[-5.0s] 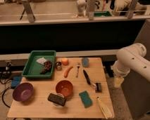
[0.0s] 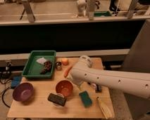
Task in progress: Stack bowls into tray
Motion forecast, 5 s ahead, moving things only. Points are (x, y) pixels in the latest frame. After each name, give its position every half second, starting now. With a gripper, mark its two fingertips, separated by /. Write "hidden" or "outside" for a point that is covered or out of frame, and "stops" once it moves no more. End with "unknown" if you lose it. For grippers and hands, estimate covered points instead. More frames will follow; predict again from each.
red bowl: (64, 88) (64, 88) (64, 88) (64, 88) (64, 88) (64, 88) (63, 87) (61, 86) (60, 85) (59, 84) (57, 83)
robot's right gripper: (81, 89)/(66, 79) (79, 91)/(65, 81) (78, 92)/(64, 83) (77, 93)/(63, 84) (76, 95)/(62, 86) (75, 96)/(60, 87) (75, 96)/(61, 88) (73, 95)/(62, 90) (68, 94)/(66, 92) (67, 91)/(66, 91) (65, 88)/(64, 87)

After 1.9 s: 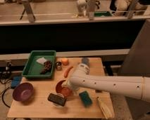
red bowl: (64, 88) (64, 88) (63, 88) (62, 87) (60, 86) (59, 85) (58, 84) (55, 81) (52, 78) (50, 75) (47, 72)
robot's right gripper: (76, 94)/(62, 86) (75, 96)/(60, 87) (75, 95)/(61, 87) (74, 96)/(62, 89) (69, 94)/(66, 92) (67, 92)/(67, 91) (66, 89)/(65, 88) (63, 86)/(62, 85) (60, 82)/(59, 81) (58, 78)/(57, 78) (56, 75)/(55, 75)

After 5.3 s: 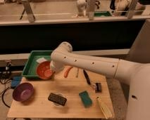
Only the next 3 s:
red bowl: (45, 70) (45, 65) (41, 65) (34, 72) (27, 79) (21, 86) (17, 90)
robot's right gripper: (55, 73)/(53, 73) (54, 69)/(53, 69) (51, 67)/(50, 67) (38, 77)/(37, 77) (31, 83)/(30, 84) (32, 86)/(23, 89) (36, 85)/(17, 91)

